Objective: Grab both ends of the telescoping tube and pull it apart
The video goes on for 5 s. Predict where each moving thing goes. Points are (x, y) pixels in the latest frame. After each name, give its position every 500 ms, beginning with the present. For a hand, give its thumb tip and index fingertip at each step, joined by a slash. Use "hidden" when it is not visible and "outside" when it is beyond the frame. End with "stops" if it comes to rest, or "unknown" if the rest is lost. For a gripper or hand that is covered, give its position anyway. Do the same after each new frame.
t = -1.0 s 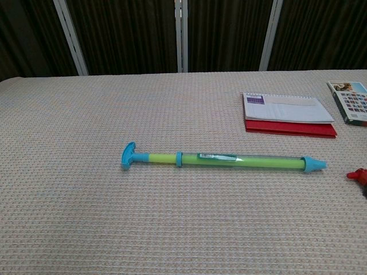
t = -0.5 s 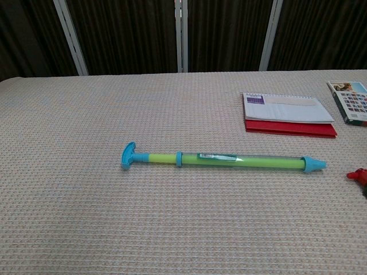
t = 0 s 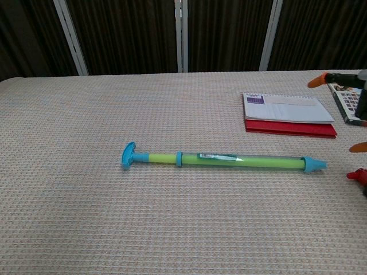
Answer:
green and blue telescoping tube: (222, 160) (222, 160) (222, 160) (223, 161) (224, 161) (219, 163) (217, 163) (216, 163) (216, 164) (215, 163) (214, 150)
left robot hand: outside outside outside outside outside (81, 164)/(104, 132) (128, 166)/(143, 143) (134, 170)/(147, 152) (132, 172)/(140, 160) (132, 172)/(139, 160) (124, 161)/(128, 149)
right robot hand: (350, 150)/(309, 86) (283, 164)/(263, 133) (281, 170)/(267, 149) (286, 171)/(276, 155) (288, 171)/(280, 157) (283, 171)/(275, 157) (282, 170)/(273, 156) (280, 169)/(272, 155) (280, 169)/(272, 155) (280, 168)/(272, 155) (288, 154)/(282, 141)

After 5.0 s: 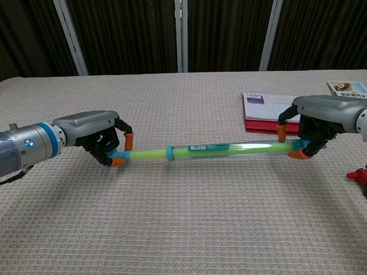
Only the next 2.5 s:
green and blue telescoping tube: (214, 150) (213, 142) (210, 137) (211, 134) (210, 133) (205, 135)
left robot hand: (124, 161)/(128, 149) (101, 153)/(104, 143) (83, 150)/(85, 140) (71, 147)/(73, 137) (61, 146)/(63, 136) (55, 148)/(60, 137)
right robot hand: (288, 154)/(282, 141) (312, 144)/(304, 129) (328, 137)/(321, 124) (339, 133)/(333, 121) (351, 131)/(343, 119) (358, 132)/(346, 117)

